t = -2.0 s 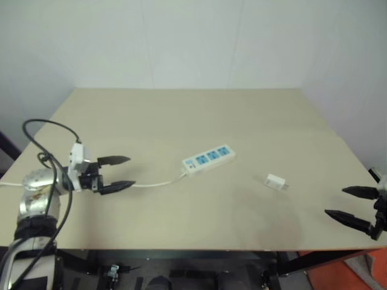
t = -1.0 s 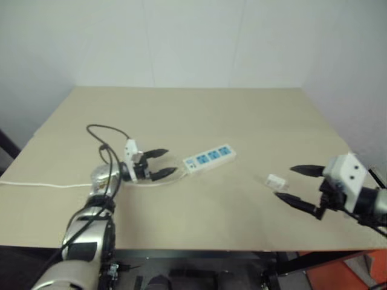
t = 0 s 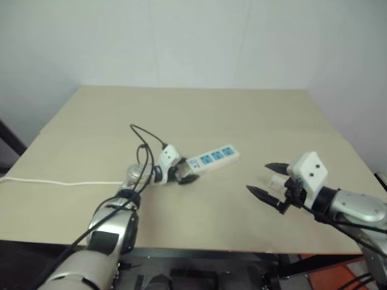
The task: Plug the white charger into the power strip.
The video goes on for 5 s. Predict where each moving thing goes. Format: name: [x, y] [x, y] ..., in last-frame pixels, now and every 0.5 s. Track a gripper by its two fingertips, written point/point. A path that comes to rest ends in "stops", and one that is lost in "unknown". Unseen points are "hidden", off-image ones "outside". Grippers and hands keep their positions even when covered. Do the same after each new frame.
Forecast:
white power strip with blue sockets: [213, 159] [209, 166] [191, 182] [191, 183] [192, 183] [193, 183] [201, 187] [206, 190] stops
white charger: [276, 182] [276, 182] hidden hidden hidden [276, 182] [279, 182] [279, 182] [279, 182] [280, 181] [247, 149]
left gripper: [186, 159]/[200, 176] [183, 165]/[193, 180] [161, 179]/[169, 197] [169, 175]/[172, 196] [171, 175]/[174, 196] [172, 176]/[177, 196] [181, 177]/[184, 197] [186, 179]/[187, 199] stops
right gripper: [264, 166]/[246, 186] [261, 168]/[243, 188] [250, 174]/[234, 194] [251, 176]/[235, 195] [253, 175]/[236, 194] [256, 173]/[238, 192] [267, 166]/[255, 183] [273, 169]/[263, 185] [276, 171]/[266, 187] [274, 176]/[268, 184] [239, 144]/[236, 149]

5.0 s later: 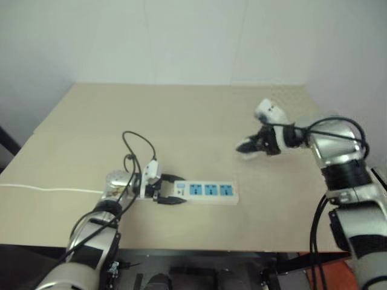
white charger: [247, 149] [203, 168] [197, 176] [198, 177] [197, 180] [198, 182] [199, 184] stops
left gripper: [186, 180]/[187, 201] [186, 181]/[187, 202] [187, 182]/[189, 203] [187, 182]/[189, 203] [188, 182]/[189, 203] [188, 183]/[189, 204] [188, 183]/[190, 204] [189, 184]/[190, 205] [189, 184]/[189, 207] [185, 183]/[184, 207] [166, 181]/[164, 207]
right gripper: [239, 144]/[236, 149] [198, 158]/[194, 166] [192, 169]/[188, 176] [193, 169]/[190, 177] [192, 173]/[189, 182] [193, 175]/[190, 184] [194, 177]/[192, 186] [196, 177]/[193, 188] [203, 173]/[199, 191] [214, 172]/[210, 194] [246, 177]/[242, 200]

